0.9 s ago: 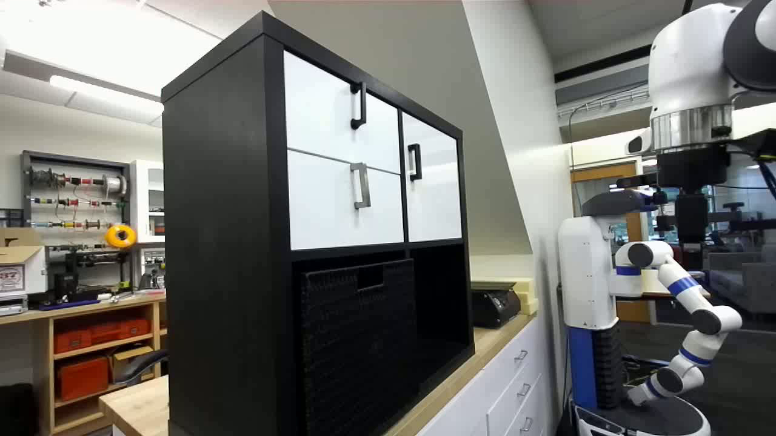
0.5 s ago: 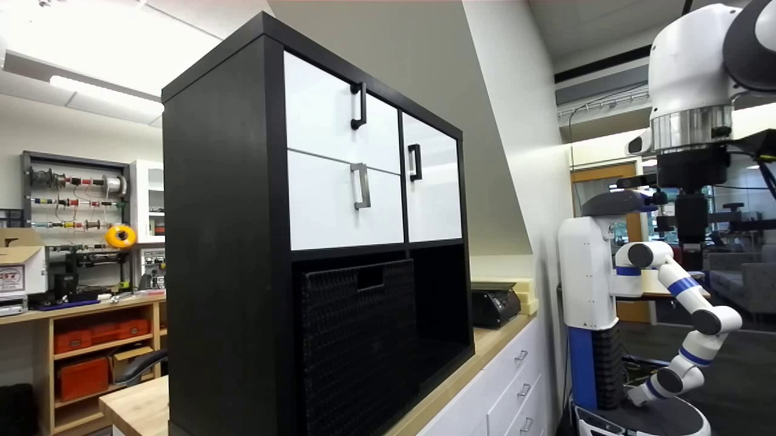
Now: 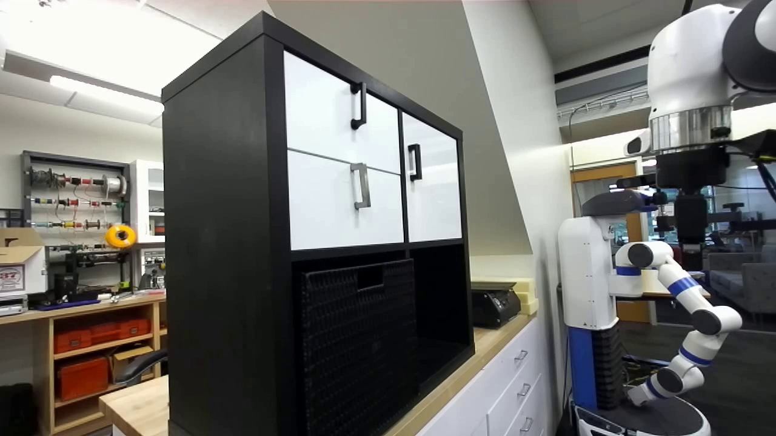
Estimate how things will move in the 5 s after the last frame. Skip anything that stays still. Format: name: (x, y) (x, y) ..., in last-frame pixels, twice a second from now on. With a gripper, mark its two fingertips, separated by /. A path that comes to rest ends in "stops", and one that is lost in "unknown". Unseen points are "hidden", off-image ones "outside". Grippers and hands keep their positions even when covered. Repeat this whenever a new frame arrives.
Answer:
gripper: (689, 257)/(690, 269) (648, 267)/(652, 280) (583, 288)/(586, 304) (517, 288)/(519, 304) (496, 284)/(498, 300) (496, 285)/(498, 301) (467, 293)/(473, 312) (414, 292)/(426, 315) (373, 270)/(389, 296) (357, 266)/(378, 294) (345, 264)/(367, 293)

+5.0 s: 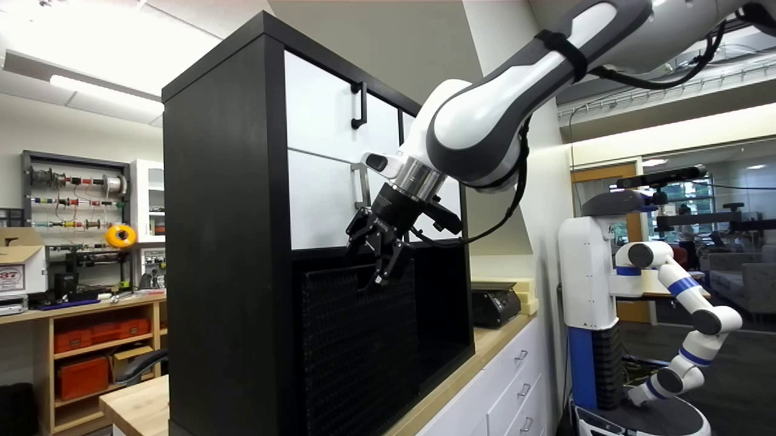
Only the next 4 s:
black woven basket: (344, 344) (344, 344) (344, 344) (349, 346) (362, 351) (375, 355) (382, 358) stops
gripper: (345, 264)/(367, 293) (336, 274)/(359, 304) (326, 287)/(344, 310) (331, 288)/(337, 296) (356, 296)/(358, 298) (390, 298)/(398, 305) (414, 292)/(439, 304) (425, 256)/(445, 257) (463, 251)/(467, 252)

